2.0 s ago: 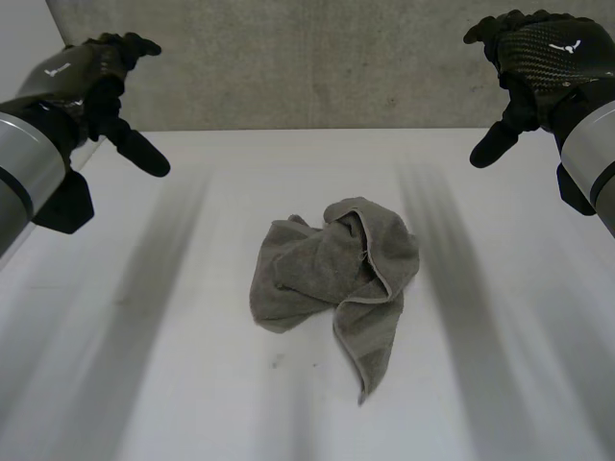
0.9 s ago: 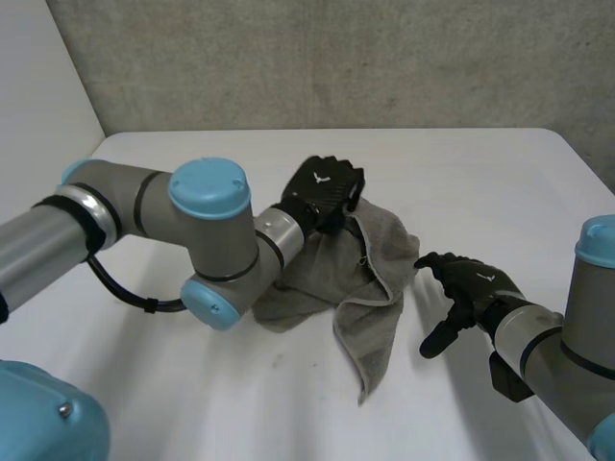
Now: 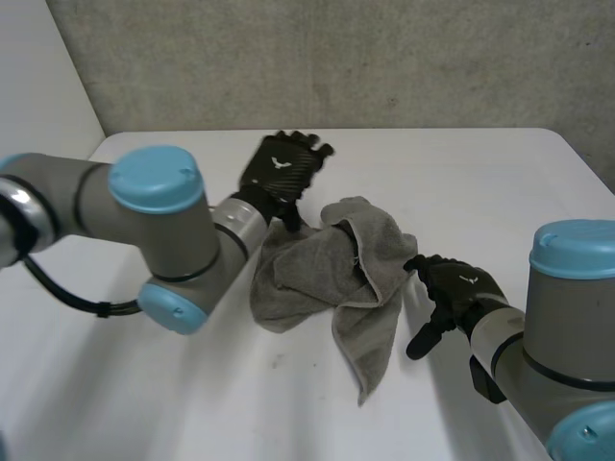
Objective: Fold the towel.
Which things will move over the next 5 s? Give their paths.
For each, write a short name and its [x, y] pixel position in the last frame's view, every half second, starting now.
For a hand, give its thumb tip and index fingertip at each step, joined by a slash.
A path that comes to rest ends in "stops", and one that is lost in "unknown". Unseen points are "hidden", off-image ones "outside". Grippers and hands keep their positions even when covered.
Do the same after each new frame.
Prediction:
gray towel: [336, 279] [337, 279] [315, 278] [293, 277] [277, 277] [281, 280] [285, 282] [292, 283] stops
left hand: [294, 227]/[331, 150] [332, 242]/[355, 213] [258, 263]/[279, 236] [185, 285]/[204, 258] [134, 310]/[150, 285] [168, 350]/[186, 325] [202, 390]/[221, 365] [180, 360]/[201, 275] [130, 358]/[161, 281] [117, 342]/[149, 283] [137, 335]/[161, 292]
right hand: [412, 354]/[406, 267] [423, 363]/[414, 276] [404, 362]/[391, 292] [386, 362]/[369, 309] [379, 357]/[358, 319] [417, 336]/[397, 307] [455, 315]/[435, 295] [484, 308]/[465, 288] [493, 309]/[475, 290] [489, 313]/[472, 293] [486, 319]/[469, 299]

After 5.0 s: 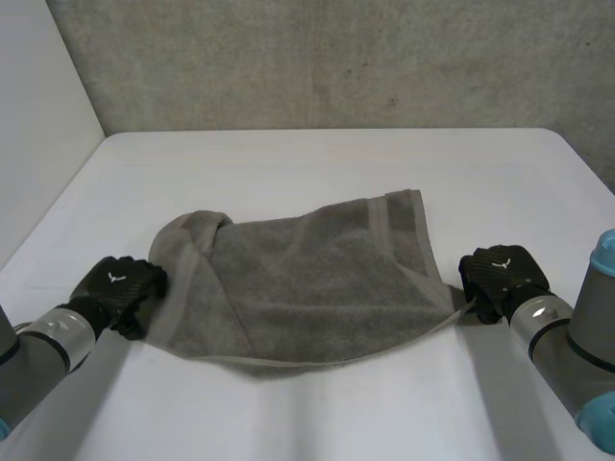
gray towel: [292, 286] [293, 286] [293, 287] [294, 287] [294, 287] [294, 287] [294, 287] [294, 286] [296, 285] [307, 298] [295, 147]
left hand: [137, 335]/[161, 292] [142, 334]/[170, 290] [143, 334]/[171, 289] [147, 327]/[166, 297] [149, 328]/[163, 304] [149, 328]/[164, 304] [148, 328]/[170, 296] [135, 318]/[154, 296] [93, 300]/[115, 277] [104, 317]/[121, 299] outside
right hand: [486, 319]/[469, 299] [486, 321]/[469, 301] [485, 322]/[468, 303] [484, 324]/[467, 305] [484, 325]/[467, 305] [484, 325]/[467, 305] [484, 326]/[467, 305] [491, 318]/[473, 299] [526, 281]/[502, 262] [511, 288]/[488, 272] outside

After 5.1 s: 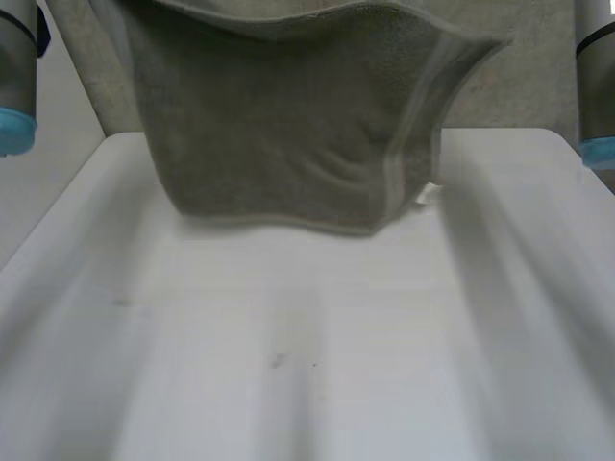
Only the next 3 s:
gray towel: [291, 108] [267, 198] [236, 208] [205, 219] [205, 209] [215, 210] [252, 235]
left hand: outside [132, 257]/[144, 237] [96, 150]/[113, 128] [60, 43]/[83, 18] [44, 25]/[64, 5] [40, 38]/[61, 26] [69, 113]/[87, 92]
right hand: outside [461, 278]/[432, 205] [391, 283]/[373, 204] [321, 288]/[314, 203] [332, 311]/[325, 249] [359, 254]/[349, 217] [454, 134]/[432, 110]

